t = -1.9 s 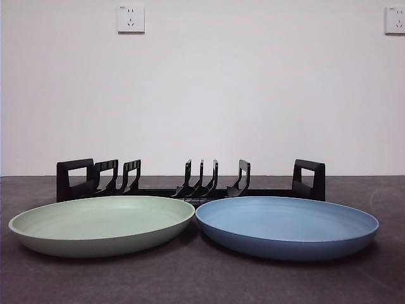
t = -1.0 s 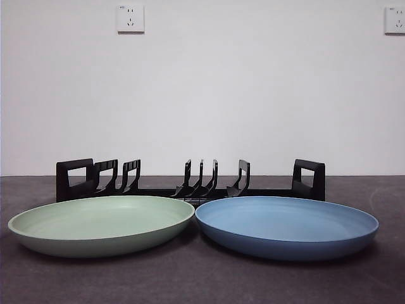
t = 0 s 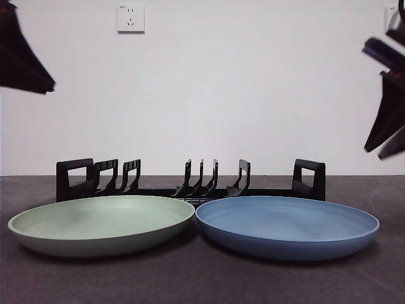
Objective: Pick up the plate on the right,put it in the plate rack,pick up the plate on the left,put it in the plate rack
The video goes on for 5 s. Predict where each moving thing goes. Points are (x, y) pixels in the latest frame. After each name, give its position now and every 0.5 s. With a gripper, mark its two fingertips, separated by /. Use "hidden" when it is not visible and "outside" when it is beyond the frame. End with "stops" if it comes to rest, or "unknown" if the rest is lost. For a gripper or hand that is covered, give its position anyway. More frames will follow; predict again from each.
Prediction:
blue plate: (287, 227) (287, 227) (291, 225) (291, 159) (244, 130) (232, 125) (210, 64) (172, 48) (142, 51) (127, 81) (118, 119)
left gripper: (53, 85)/(47, 91) (120, 59)/(98, 77) (147, 58)/(120, 77) (170, 72)/(152, 71) (178, 118)/(171, 154) (188, 137)/(183, 156) (199, 65)/(202, 77) (176, 33)/(182, 40) (146, 16)/(146, 20) (129, 39)/(123, 42) (123, 81)/(117, 82)
right gripper: (367, 149)/(380, 157) (351, 206)/(377, 212) (353, 220)/(370, 224) (356, 155)/(364, 159) (312, 120)/(321, 125) (313, 111)/(322, 117) (318, 25)/(327, 42) outside outside outside outside

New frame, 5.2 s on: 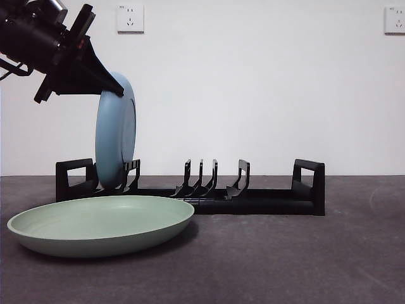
blue plate: (116, 130) (115, 139) (120, 142) stops
green plate: (102, 225) (102, 225) (102, 225) (102, 225) (102, 225) (95, 224) (108, 213) (140, 185) (192, 126) (232, 96) (254, 76)
left gripper: (122, 93)/(116, 94) (120, 107)/(111, 112) (122, 72)/(100, 94) outside outside outside outside outside outside (258, 77)/(259, 104) (274, 71)/(276, 84)
right gripper: outside outside (312, 2)/(331, 16) (230, 111)/(258, 134) (186, 192)/(210, 206) (179, 215)/(190, 220) (196, 204)/(201, 206) (227, 170)/(232, 173) (271, 117)/(277, 120) (307, 83)/(314, 87) (334, 47)/(342, 52)

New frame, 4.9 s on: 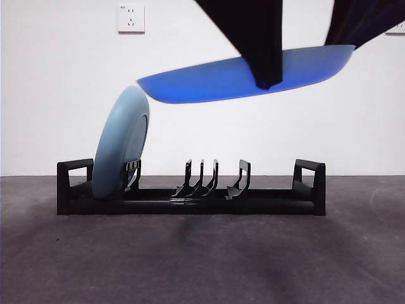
green plate: (247, 75) (283, 82) (276, 66) (242, 46) (238, 78) (237, 119) (233, 141) (237, 145) stops
left gripper: (267, 72)/(269, 86) (300, 65)/(305, 76) (301, 21)/(305, 27) (251, 3)/(247, 4) (246, 30)/(240, 32) (248, 71)/(242, 74) (243, 106)/(229, 114) (256, 66)/(230, 90) (217, 14)/(195, 37) (103, 25)/(93, 37) (32, 48)/(27, 56)
right gripper: (323, 59)/(331, 64) (373, 0)/(384, 6) outside outside outside outside outside outside outside outside outside

